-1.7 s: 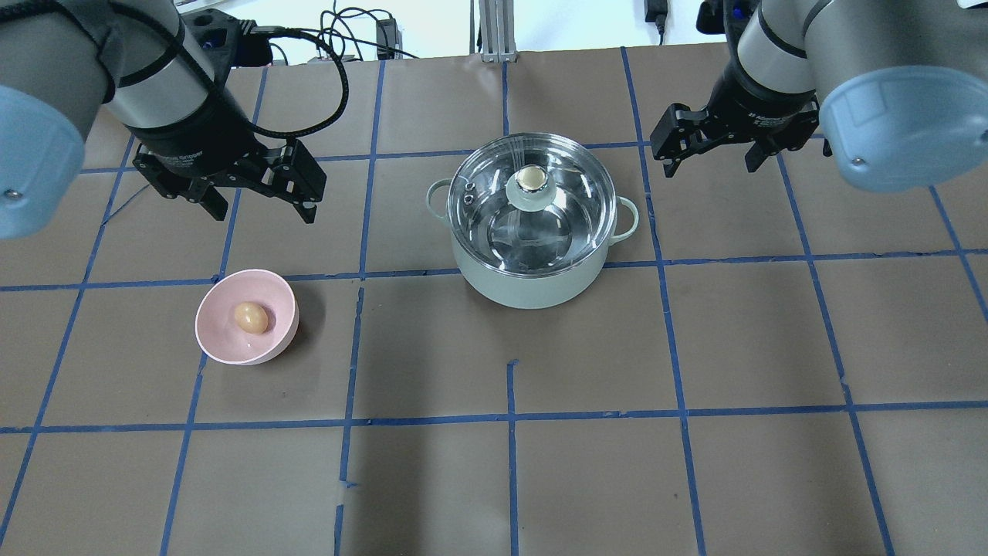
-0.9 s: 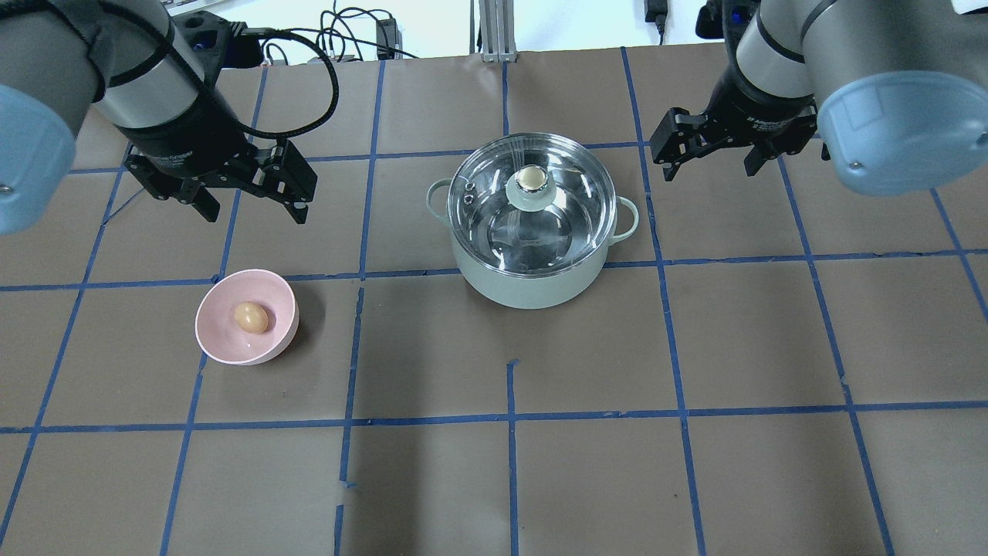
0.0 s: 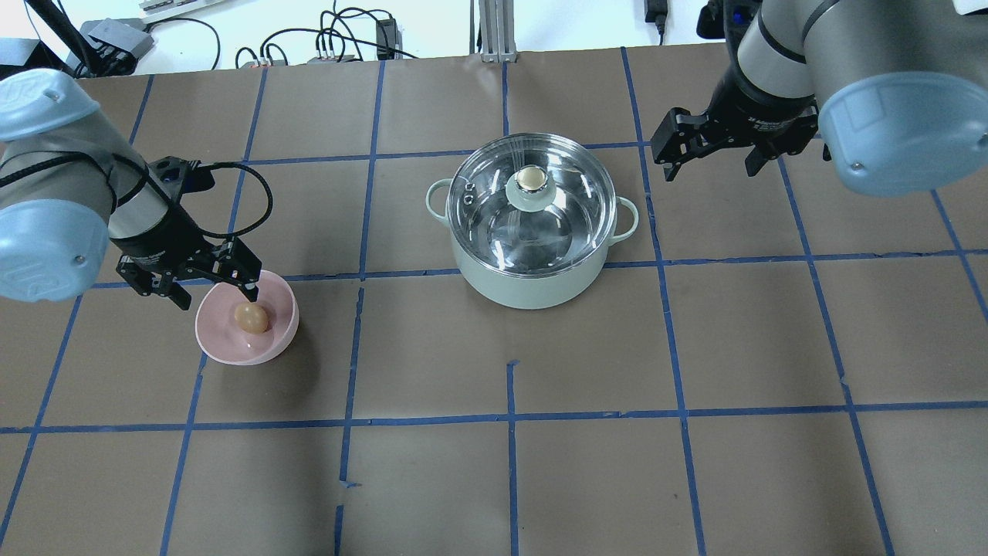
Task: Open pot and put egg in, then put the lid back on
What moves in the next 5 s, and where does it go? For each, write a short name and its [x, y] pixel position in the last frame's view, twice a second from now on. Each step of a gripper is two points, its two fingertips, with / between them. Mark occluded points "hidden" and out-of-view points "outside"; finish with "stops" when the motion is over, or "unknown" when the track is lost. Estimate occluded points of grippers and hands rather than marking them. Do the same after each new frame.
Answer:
robot's left gripper: [197, 302]/[259, 294] [193, 326]/[250, 317] [211, 332]/[268, 318] [218, 327]/[275, 313] [225, 322]/[282, 308] [231, 321]/[286, 310] [233, 320]/[287, 312] [232, 312]/[286, 305] [236, 312]/[288, 304] [240, 316]/[291, 309] [243, 319]/[288, 312]

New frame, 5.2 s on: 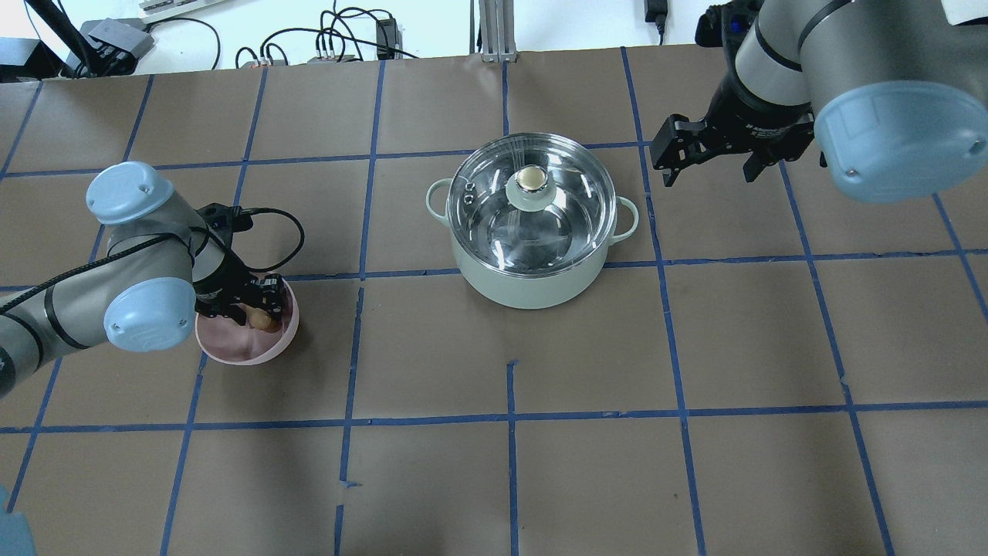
brown egg: [261, 318] [261, 318] [259, 317] [249, 305] [255, 278] [274, 247] [291, 221] [307, 196] [308, 199] [308, 202] [326, 202]
glass pot lid with knob: [531, 202] [531, 202] [531, 202] [531, 202] [531, 202] [531, 202] [531, 202] [531, 202] [532, 202] [532, 201] [569, 190]
robot's left gripper: [251, 319]/[285, 315] [256, 319]/[283, 316] [254, 318]/[281, 314] [249, 311]/[276, 307] [247, 282]/[277, 278] [265, 257]/[297, 254] [293, 207]/[327, 207] [299, 196]/[335, 196] stops
robot's right gripper: [670, 179]/[745, 177] [671, 179]/[745, 176] [670, 179]/[745, 176] [669, 179]/[744, 176] [669, 179]/[743, 177] [612, 164]/[684, 168] [535, 166]/[601, 170] [509, 172]/[573, 176] [503, 179]/[564, 182] [509, 188]/[549, 190] [528, 179]/[563, 179]

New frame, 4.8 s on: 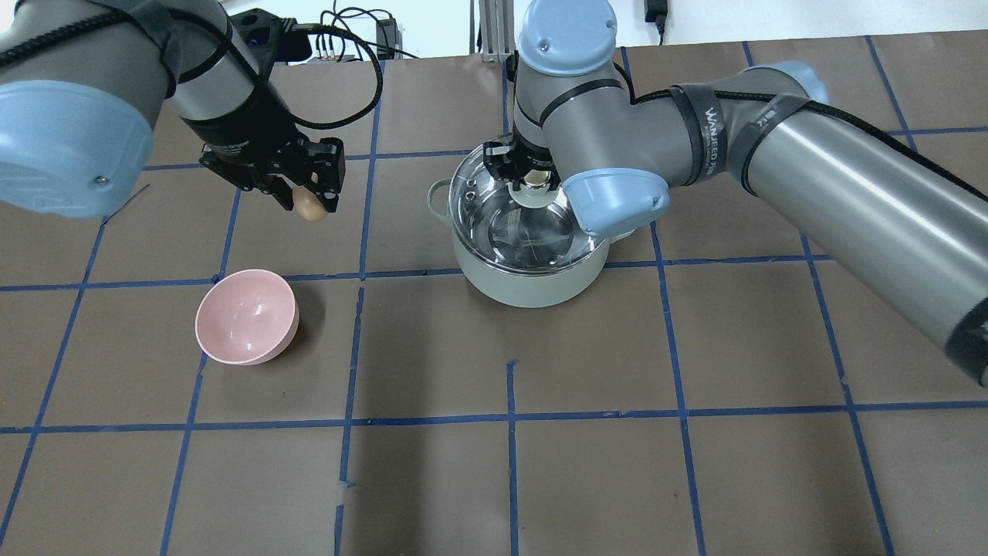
brown egg: [309, 204] [349, 200] [389, 196] [487, 200] [502, 212] [501, 224] [486, 232] stops
glass pot lid with knob: [533, 201] [617, 176] [701, 151] [770, 153] [770, 154] [767, 154] [754, 154] [664, 169] [575, 190] [544, 198] [536, 198]
robot's left gripper: [299, 202]/[336, 203] [301, 202]/[338, 203] [368, 196]/[403, 196] [477, 200]/[507, 199] [495, 195]/[525, 195] [473, 187]/[524, 193] [378, 189]/[442, 196] [286, 211]/[359, 213] [270, 208]/[344, 211] stops
robot's right gripper: [520, 185]/[554, 185] [559, 163]/[595, 164] [683, 129]/[723, 129] [758, 129]/[800, 128] [760, 130]/[801, 130] [759, 130]/[800, 130] [747, 130]/[788, 130] [656, 142]/[695, 142] [563, 169]/[599, 171] [524, 181]/[558, 183] [525, 180]/[560, 181]

